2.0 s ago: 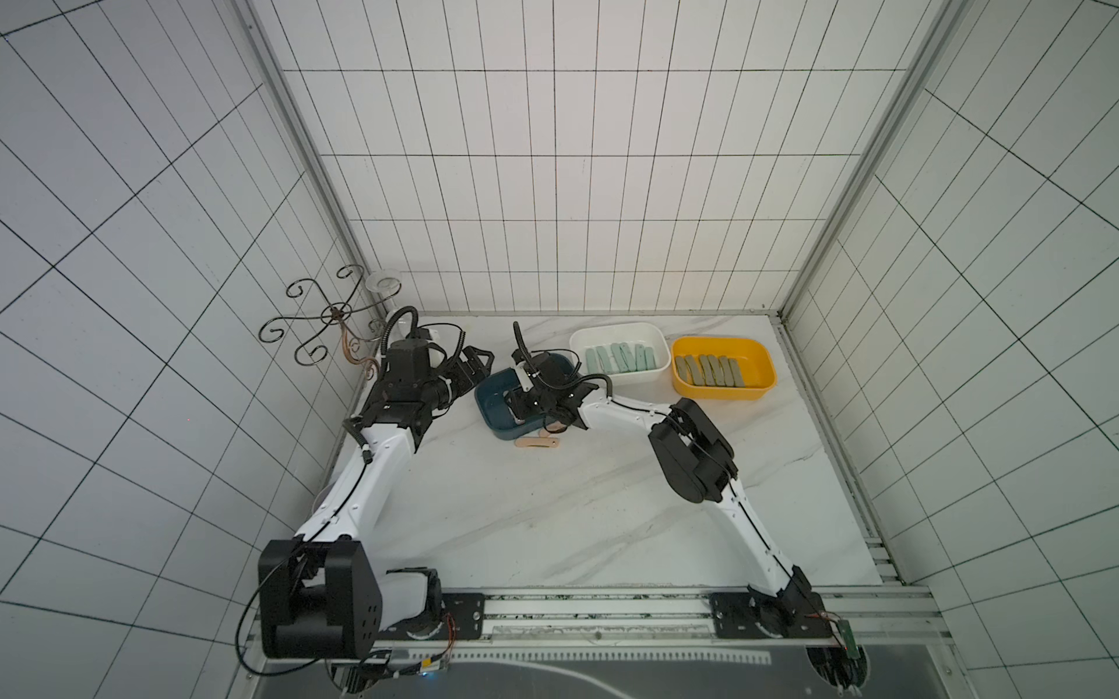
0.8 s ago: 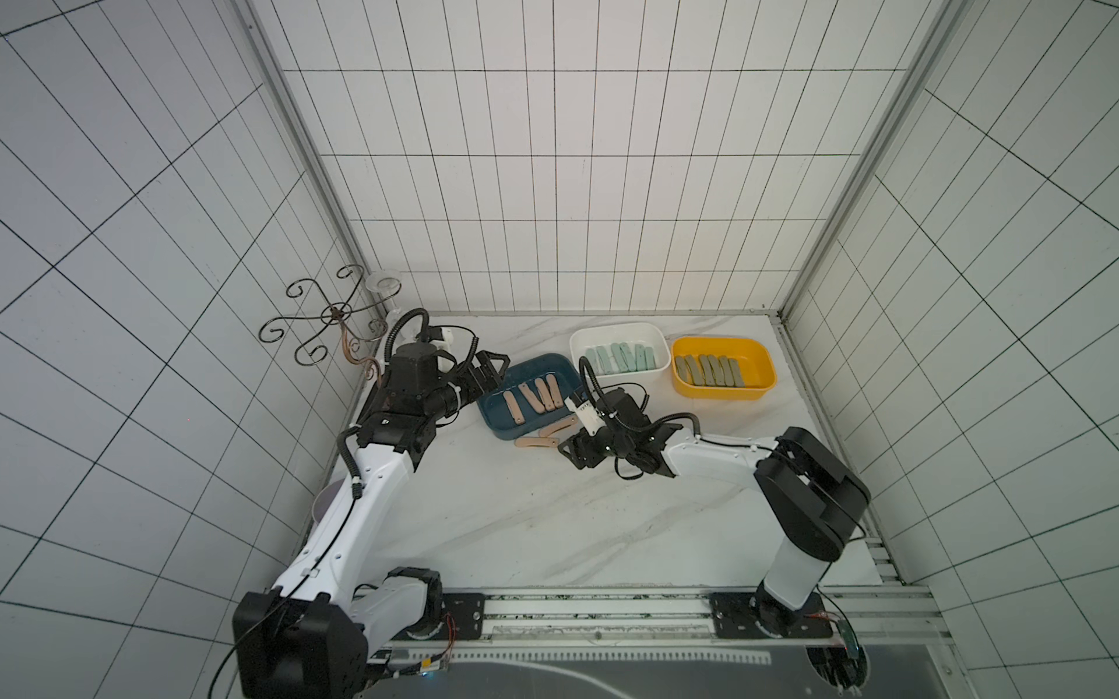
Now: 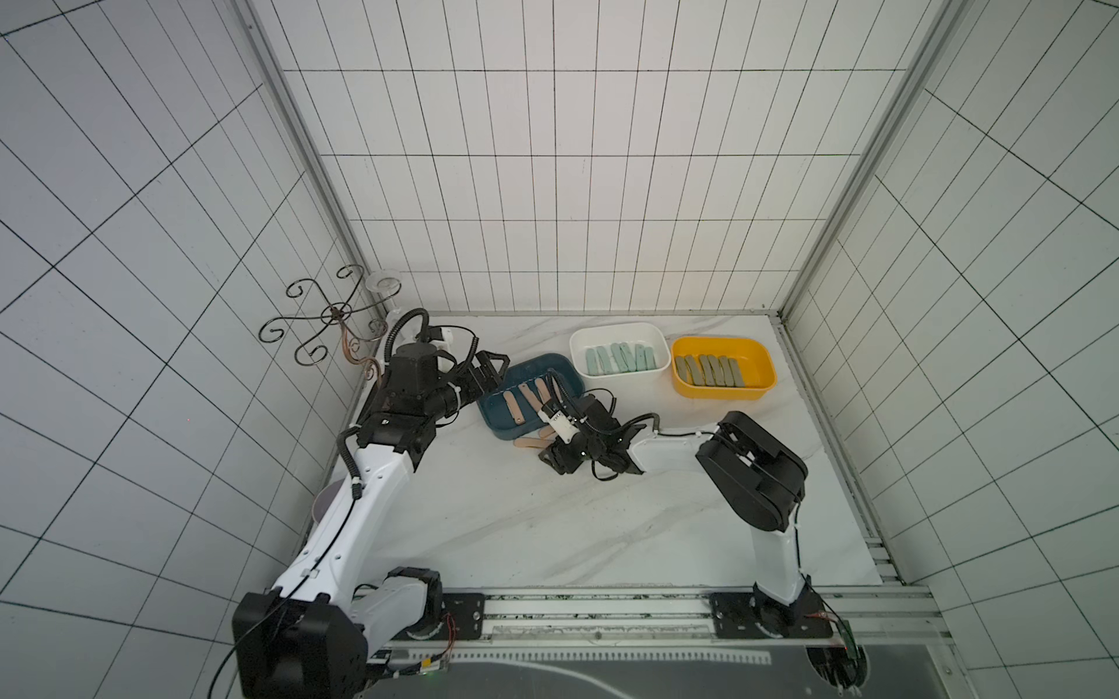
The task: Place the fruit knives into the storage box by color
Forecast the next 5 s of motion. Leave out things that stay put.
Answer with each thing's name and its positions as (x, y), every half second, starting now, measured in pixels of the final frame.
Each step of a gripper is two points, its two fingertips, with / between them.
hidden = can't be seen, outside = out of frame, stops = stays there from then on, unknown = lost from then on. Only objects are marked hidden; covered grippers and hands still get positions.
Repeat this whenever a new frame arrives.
pink folding fruit knife: (535, 444) (528, 453) hidden hidden hidden hidden (540, 425) (527, 396) (510, 395) (503, 401) (502, 410)
robot's left gripper: (477, 378)/(507, 359) (477, 378)/(507, 359) (476, 377)/(507, 359) (476, 377)/(507, 358) (476, 377)/(507, 358) (476, 377)/(506, 358) (462, 376)/(491, 355) (458, 378)/(487, 356) stops
robot's right gripper: (540, 458)/(556, 442) (525, 475)/(541, 457) (511, 460)/(526, 445) (518, 453)/(525, 446) (531, 461)/(538, 454) (540, 457)/(547, 452) (547, 428)/(554, 423) (517, 386)/(525, 383) (499, 388)/(506, 386) (495, 395)/(502, 393) (495, 403)/(503, 401)

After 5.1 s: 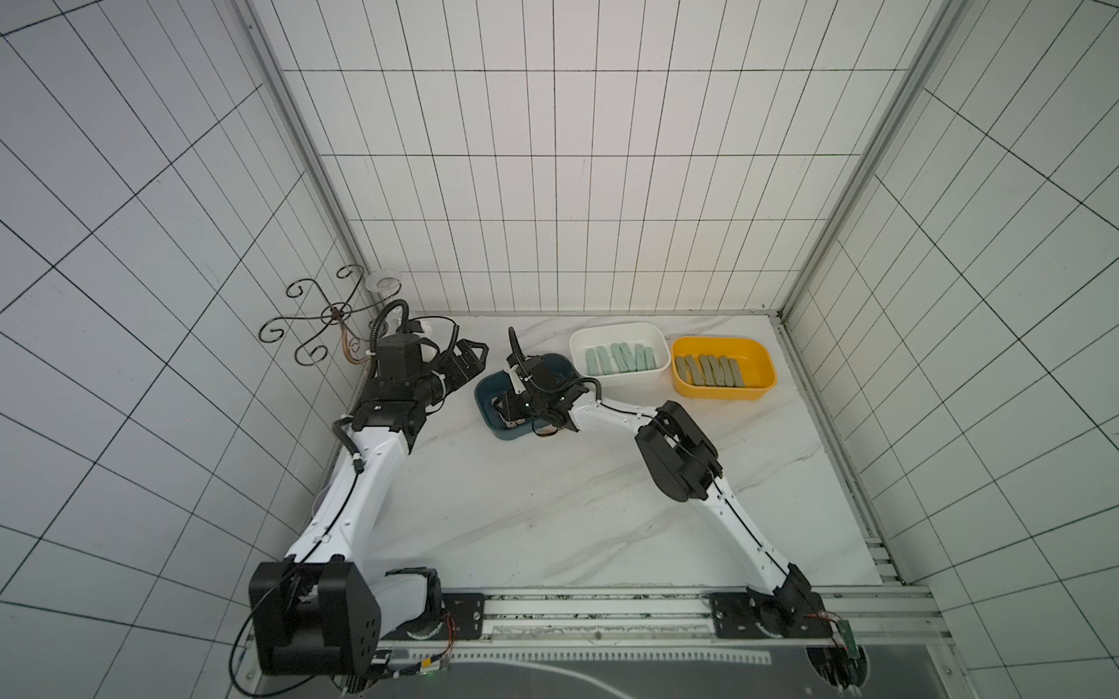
pink folding fruit knife: (556, 426) (556, 426) (556, 426) (556, 426) (556, 426) (556, 426) (556, 426) (544, 435) (537, 441) (532, 444) (526, 448)
robot's left gripper: (457, 370)/(486, 348) (456, 369)/(486, 347) (468, 374)/(499, 355) (472, 397)/(505, 380) stops
robot's right gripper: (494, 404)/(504, 402) (489, 395)/(504, 392) (530, 361)/(552, 354) (577, 424)/(600, 414) (574, 435)/(596, 424) (569, 436)/(590, 425) (563, 427)/(583, 415) (551, 440)/(567, 427) (533, 465)/(548, 446) (538, 463)/(554, 443) (525, 462)/(539, 442)

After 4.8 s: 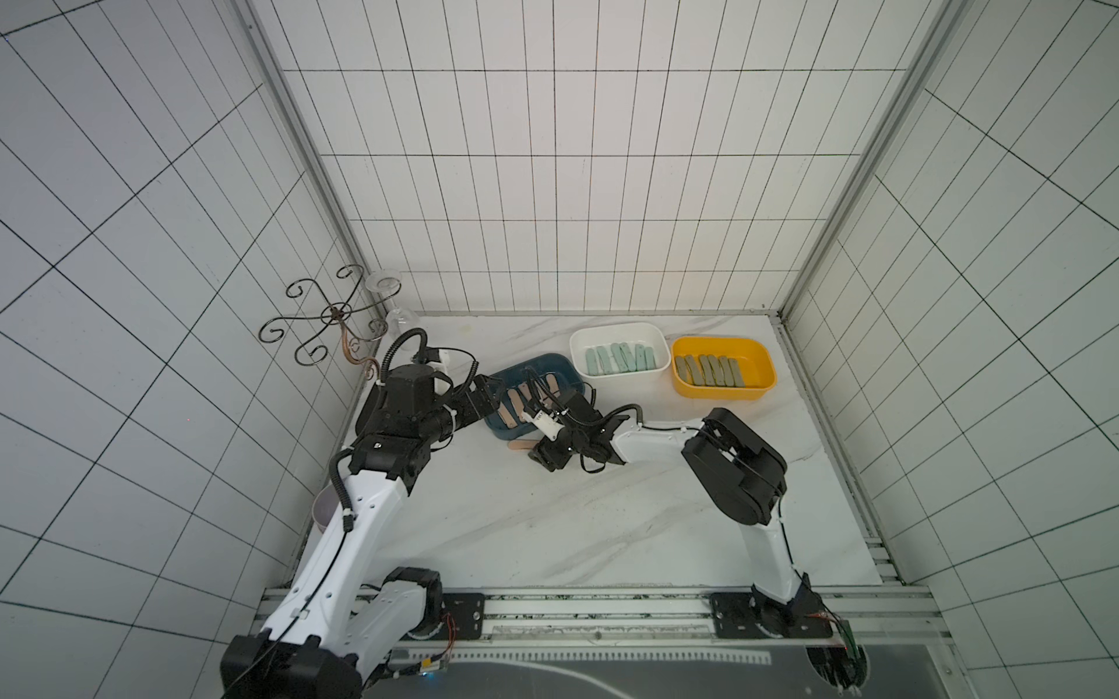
pink folding fruit knife: (530, 446) (519, 453) hidden hidden hidden (557, 415) (548, 390) (521, 389) (510, 400) (511, 409) (512, 409)
robot's left gripper: (469, 401)/(503, 384) (470, 401)/(503, 384) (460, 401)/(493, 381) (460, 401)/(492, 380) (460, 398)/(492, 378) (461, 393)/(492, 373) (464, 384)/(495, 363) stops
robot's right gripper: (530, 457)/(545, 436) (516, 472)/(528, 453) (507, 455)/(520, 441) (511, 452)/(518, 445) (522, 445)/(528, 440) (558, 394)/(566, 391) (540, 381)/(547, 378) (512, 384)/(519, 380) (499, 398)/(506, 395) stops

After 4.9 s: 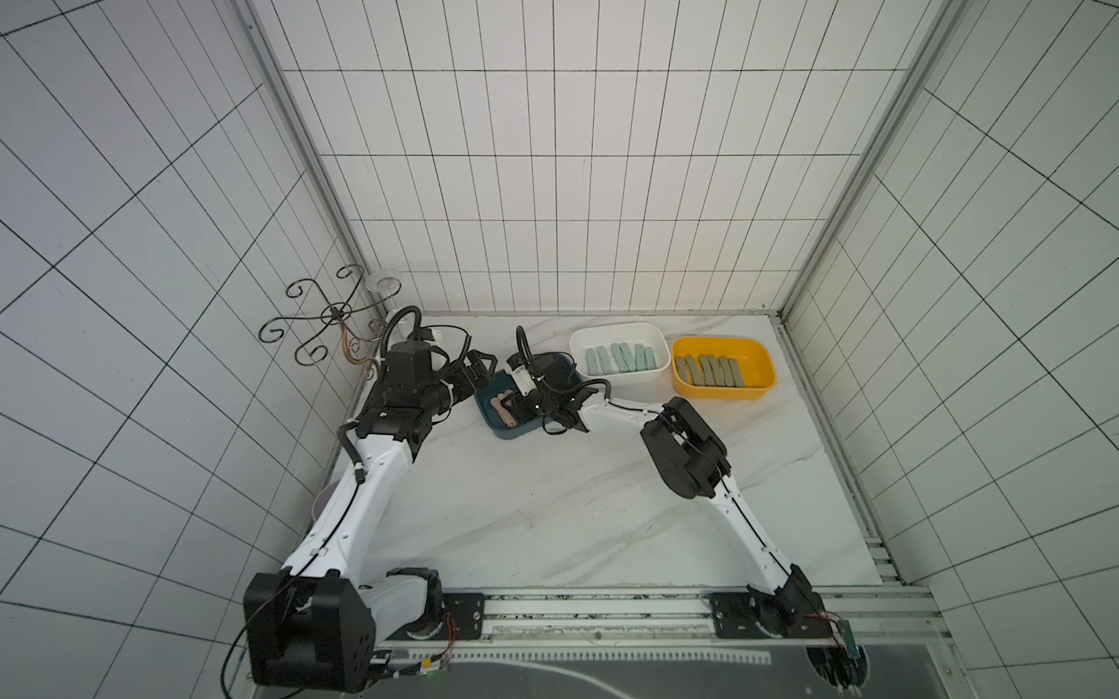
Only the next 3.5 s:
robot's left gripper: (463, 380)/(495, 360) (463, 380)/(495, 360) (463, 380)/(495, 360) (463, 380)/(495, 359) (464, 372)/(498, 355) (441, 375)/(484, 362) (417, 428)/(461, 419) (432, 405)/(473, 401)
robot's right gripper: (503, 401)/(509, 398) (504, 399)/(512, 394) (499, 393)/(511, 385) (515, 342)/(530, 333) (594, 342)/(615, 335) (712, 344)/(754, 351) (750, 389)/(797, 402) (725, 411)/(769, 416)

